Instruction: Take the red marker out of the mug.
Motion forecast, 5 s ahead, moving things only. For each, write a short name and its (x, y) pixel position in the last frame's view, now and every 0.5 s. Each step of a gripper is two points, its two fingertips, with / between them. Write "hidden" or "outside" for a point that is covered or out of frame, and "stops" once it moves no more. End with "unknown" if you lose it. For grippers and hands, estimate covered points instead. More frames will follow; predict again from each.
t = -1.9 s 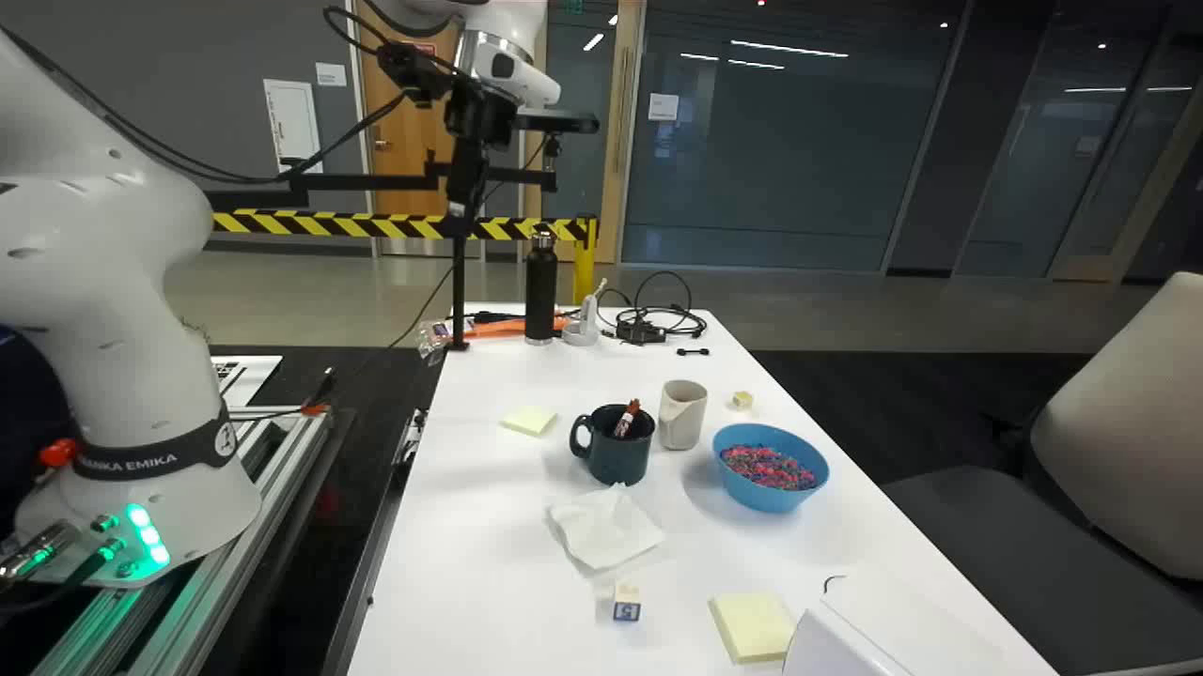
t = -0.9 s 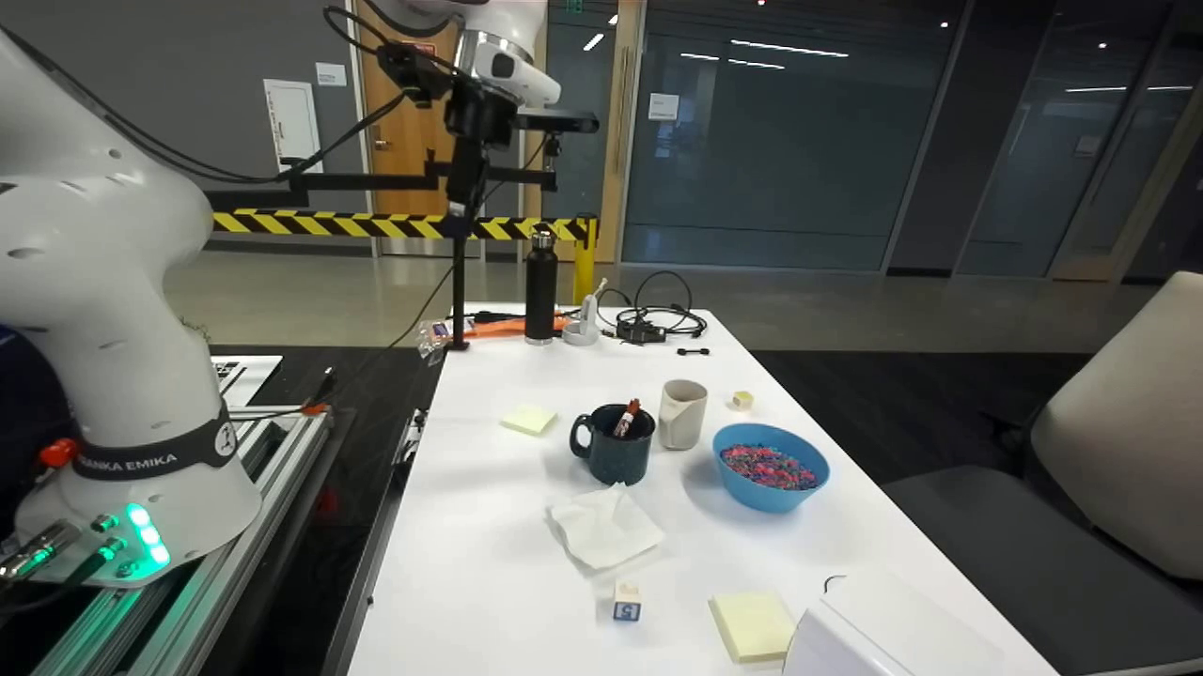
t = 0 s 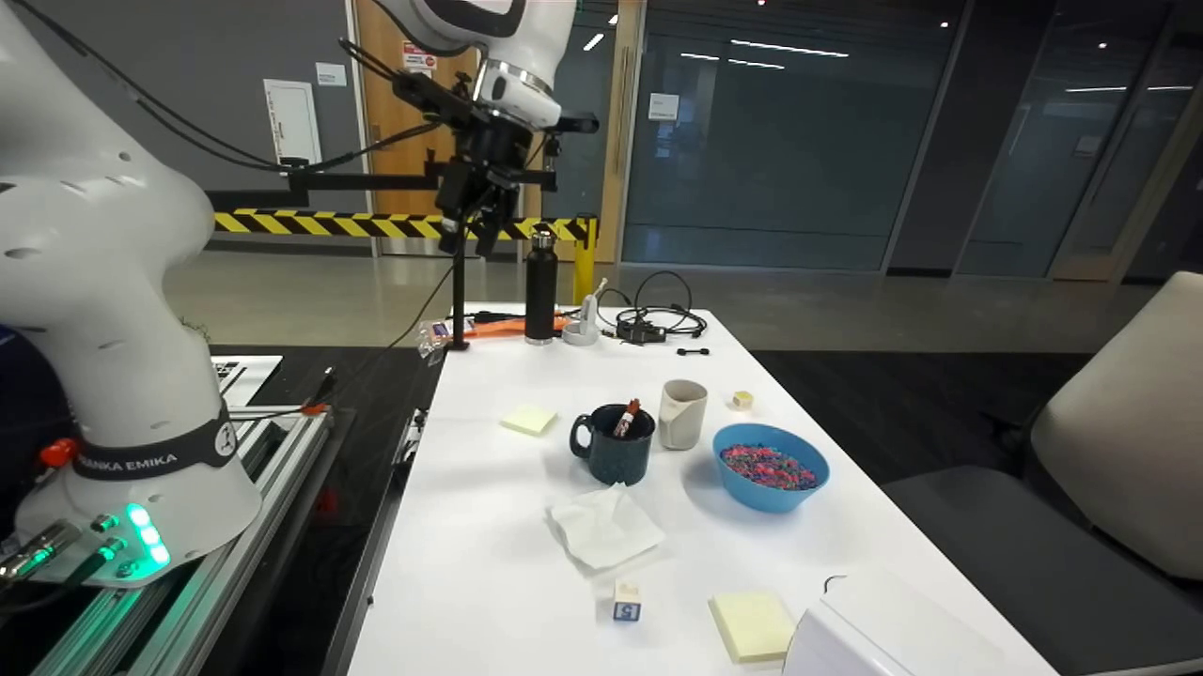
gripper: (451, 252)/(485, 257) (490, 250)/(526, 251) (546, 260)/(584, 255) (560, 281)/(601, 275) (573, 301)/(615, 294) (572, 319)/(616, 313) (572, 333)/(617, 327) (589, 343)/(636, 337) (587, 358)/(633, 351) (588, 363)/(634, 357) (614, 390)/(655, 373)

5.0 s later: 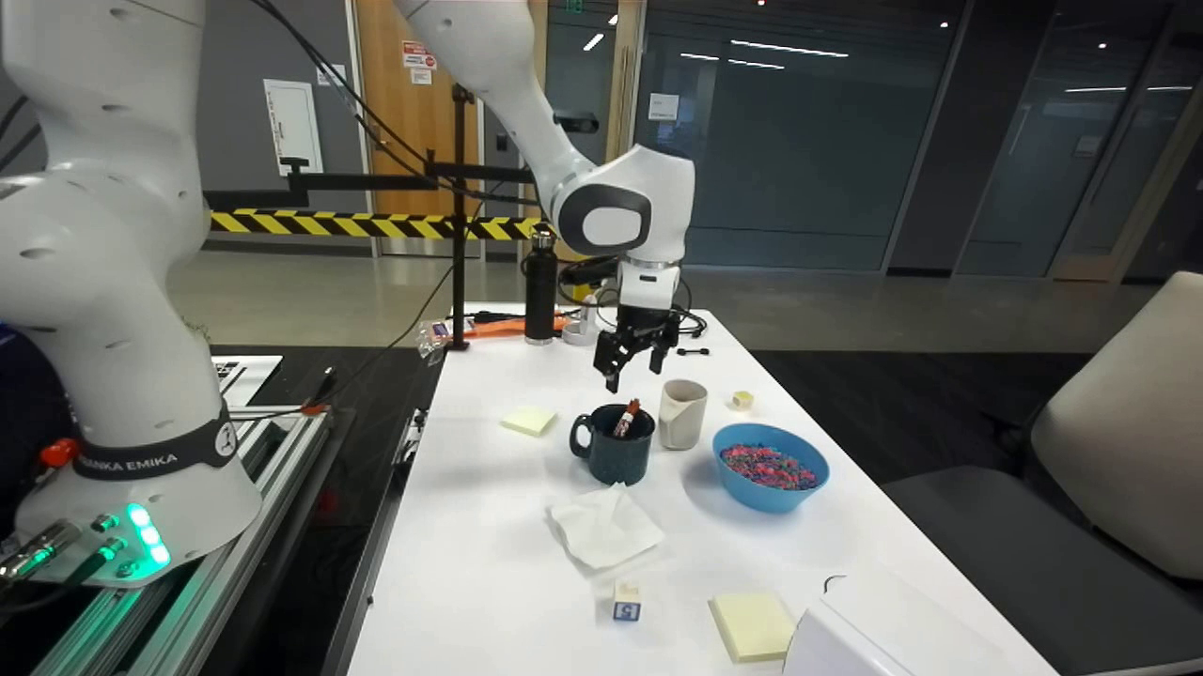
gripper: (614, 390)/(655, 373) (625, 393)/(659, 370) (639, 398)/(673, 374) (630, 404)/(663, 382) (627, 408)/(658, 387) (629, 415)/(660, 393) (623, 417)/(654, 396) (622, 418)/(651, 397) (623, 421)/(653, 400) (622, 422)/(652, 401) (625, 423)/(646, 408)

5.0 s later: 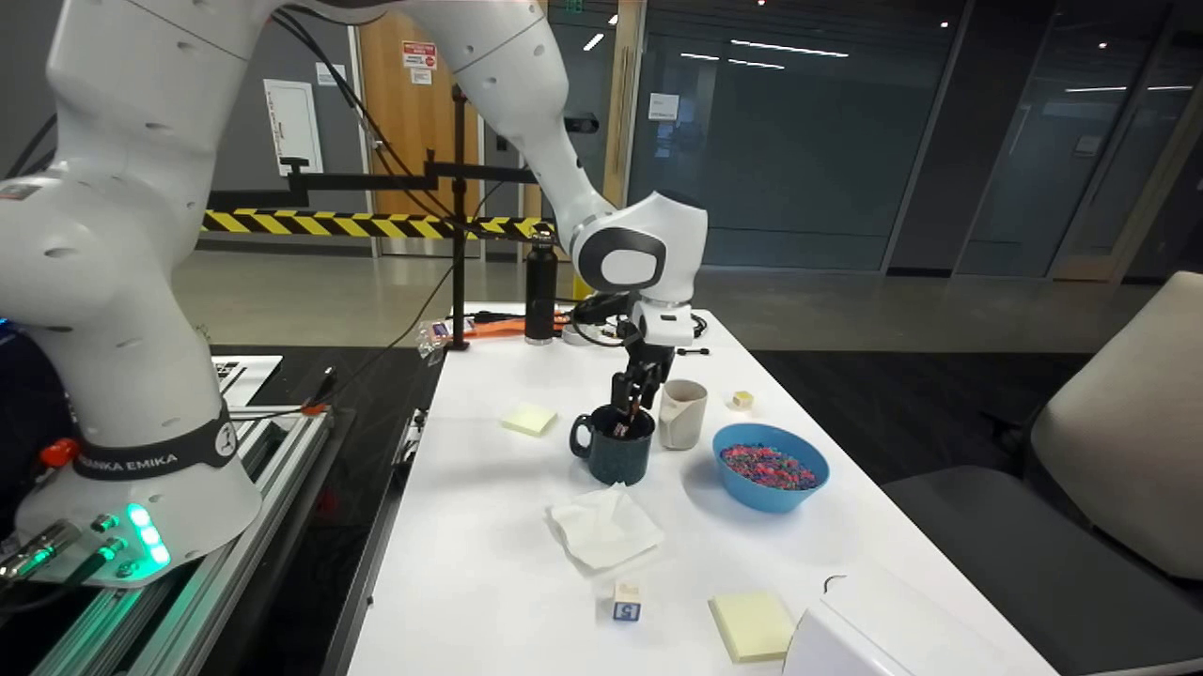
red marker: (622, 426) (626, 423) (628, 416) (630, 410) (630, 407) (644, 369) (651, 350) (670, 367) (690, 391) (679, 417) (667, 443)
gripper: (625, 423)/(646, 408) (632, 418)/(645, 409) (636, 414)/(645, 406) (638, 410)/(643, 406) (637, 408)/(643, 404) (652, 366)/(657, 361) (659, 344)/(665, 340) (691, 357)/(698, 352) (697, 388)/(705, 383) (679, 420)/(688, 415) (671, 445)/(680, 440)

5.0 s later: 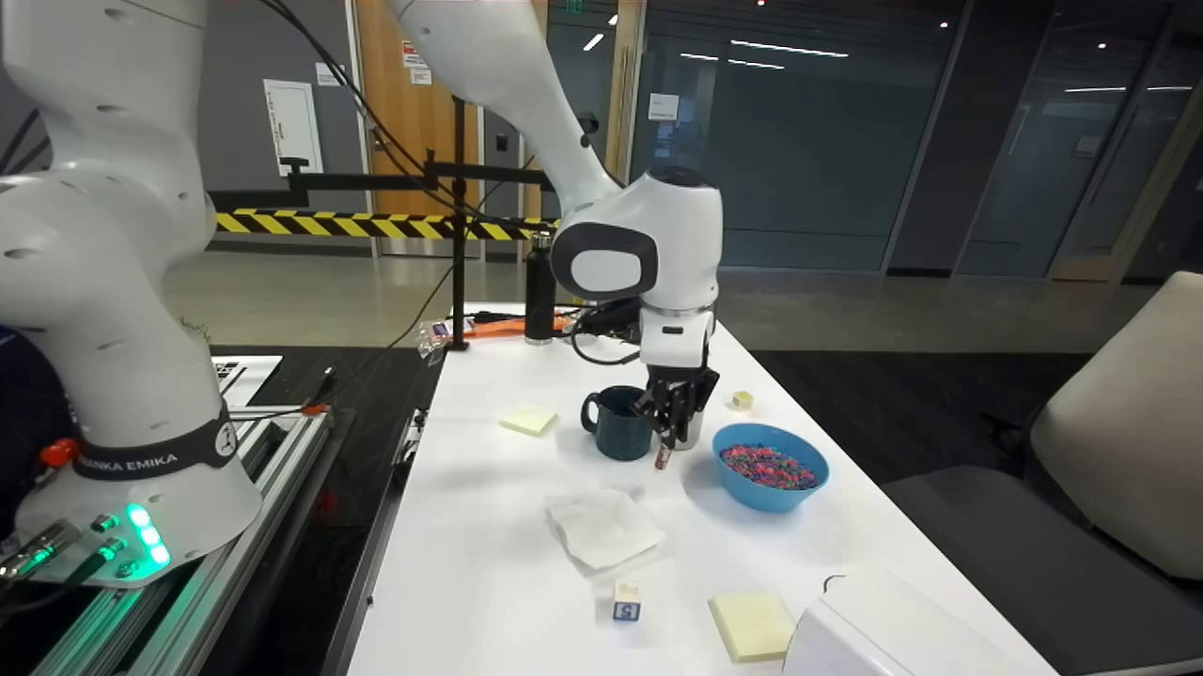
red marker: (667, 443) (667, 476) (666, 508) (667, 530) (672, 531) stops
gripper: (671, 445)/(680, 440) (668, 454)/(677, 449) (660, 457)/(687, 443) (650, 456)/(699, 431) (649, 454)/(699, 429) (638, 400)/(680, 375) (623, 372)/(656, 346) (621, 361)/(641, 334) (638, 361)/(644, 336) (649, 358)/(649, 334) (648, 353)/(643, 330)

